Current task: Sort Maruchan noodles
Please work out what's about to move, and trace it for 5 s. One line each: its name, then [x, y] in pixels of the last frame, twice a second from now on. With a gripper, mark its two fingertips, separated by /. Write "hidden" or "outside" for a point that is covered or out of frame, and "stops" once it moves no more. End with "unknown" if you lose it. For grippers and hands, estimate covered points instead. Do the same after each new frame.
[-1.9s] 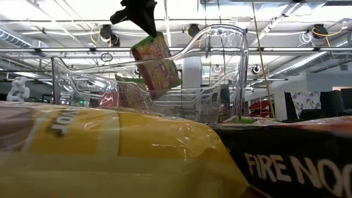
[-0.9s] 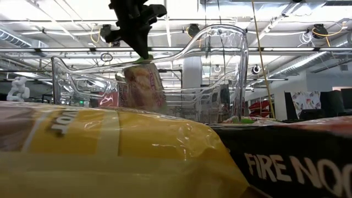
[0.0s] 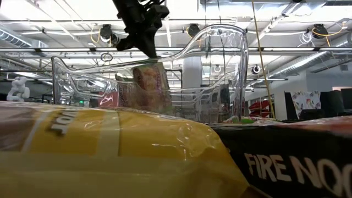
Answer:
pink and green Maruchan packet: [152, 91] [156, 93] [154, 96] [144, 100] [145, 101] stops
robot's left gripper: [156, 60]/[156, 60] [160, 64]/[160, 64] [157, 69]/[157, 69] [144, 74]/[144, 74] [143, 74]/[144, 74] [142, 75]/[144, 74] [151, 55]/[153, 53] [134, 9]/[135, 5] [85, 3]/outside [43, 39]/[42, 34] [30, 67]/[30, 63]
robot's right gripper: outside outside outside outside outside outside outside outside outside/[266, 5] outside/[280, 2] [283, 14]/[278, 22]

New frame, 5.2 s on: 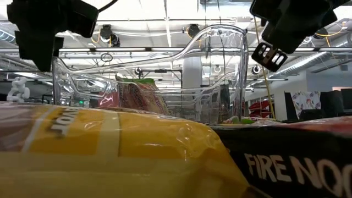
clear plastic bin: [155, 88] [160, 89] [159, 89] [156, 90] [155, 91] [149, 92] [141, 94] stops
robot's left gripper: [44, 70]/[44, 66] [50, 76]/[50, 72] [51, 76]/[51, 72] [50, 76]/[51, 71] [47, 73]/[47, 69] [51, 65]/[51, 60] [58, 48]/[58, 41] [58, 48]/[58, 41] [53, 49]/[52, 42] [37, 42]/[36, 37] [49, 76]/[48, 74]
robot's right gripper: [275, 30]/[271, 37] [264, 40]/[260, 48] [268, 53]/[263, 61] [252, 61]/[248, 68] [246, 79]/[243, 85] [233, 84]/[231, 89] [224, 88]/[222, 92] [219, 90]/[218, 94] [222, 37]/[220, 41] [223, 31]/[220, 35] [218, 13]/[215, 18]

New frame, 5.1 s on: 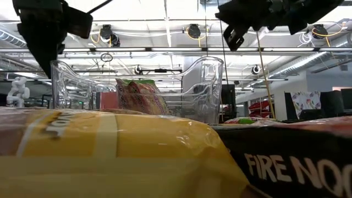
clear plastic bin: [139, 95] [145, 95] [152, 95] [160, 95] [164, 95] stops
robot's left gripper: [52, 79]/[51, 78] [71, 87]/[70, 86] [84, 83]/[84, 82] [92, 80]/[92, 78] [39, 36]/[37, 30] outside outside stops
robot's right gripper: [219, 9]/[217, 14] outside outside outside outside [272, 33]/[269, 38] [278, 73]/[277, 75] [277, 96]/[276, 96] [279, 114]/[276, 112] [285, 124]/[280, 121] [278, 127]/[274, 124]

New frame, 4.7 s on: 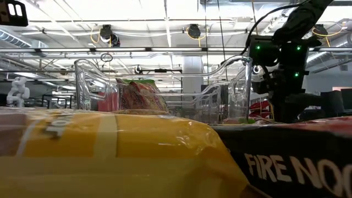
pink and green Maruchan packet: [247, 123] [244, 123] [237, 123] [234, 123] [234, 123] [237, 118] [238, 115] [238, 114] stops
robot's left gripper: outside outside outside outside outside outside [64, 3]/outside outside outside outside outside
robot's right gripper: [284, 127]/[280, 124] [276, 124]/[272, 120] [257, 124]/[255, 120] [258, 129]/[257, 127] [256, 127]/[256, 127] [262, 109]/[262, 109] [263, 98]/[263, 98] [262, 97]/[262, 97] [261, 97]/[261, 97] [261, 97]/[261, 97] [257, 92]/[257, 92]

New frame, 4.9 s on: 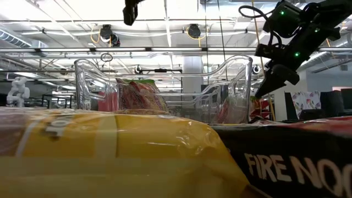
pink and green Maruchan packet: [237, 113] [239, 110] [240, 108] [240, 108] [241, 107] [242, 105] [243, 105] [243, 105] [244, 105] [245, 105] [248, 104]
robot's left gripper: outside [174, 20]/[176, 14] [201, 40]/[204, 36] [219, 47]/[221, 43] [221, 60]/[223, 57] [226, 75]/[229, 72] [222, 86]/[225, 85] [223, 86]/[226, 84] [225, 91]/[227, 90] [222, 92]/[224, 91] [223, 94]/[225, 94]
robot's right gripper: [258, 95]/[258, 95] [256, 85]/[256, 85] [256, 82]/[256, 82] [256, 81]/[256, 81] [255, 78]/[255, 78] [255, 75]/[255, 75] [255, 75]/[255, 75] [255, 75]/[255, 75] [255, 75]/[255, 75] [255, 75]/[255, 75] [252, 72]/[252, 72]

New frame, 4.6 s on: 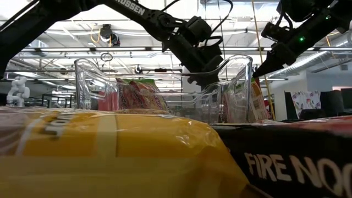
pink and green Maruchan packet: [147, 102] [148, 104] [148, 106] [149, 107] [149, 107] [149, 107] [149, 107] [149, 107] [149, 107] [150, 108] [151, 111]
pink and green Maruchan packet: [246, 105] [249, 104] [251, 103] [252, 102] [252, 102] [254, 98] [254, 83] [248, 72] [239, 69] [224, 66] [194, 86]
robot's left gripper: [221, 92]/[223, 91] [226, 96]/[228, 95] [230, 96]/[232, 95] [229, 97]/[231, 97] [229, 97]/[229, 97] [229, 85]/[229, 85] [231, 65]/[231, 65] [228, 52]/[228, 52] [221, 46]/[221, 46] [210, 25]/[210, 25] [201, 24]/[201, 24]
robot's right gripper: [255, 75]/[255, 75] [253, 72]/[253, 72] [253, 73]/[253, 73] [253, 73]/[253, 73] [253, 72]/[253, 72] [252, 67]/[252, 67] [248, 49]/[248, 49] [243, 42]/[243, 42] [240, 38]/[240, 38] [229, 38]/[229, 38] [217, 30]/[217, 30]

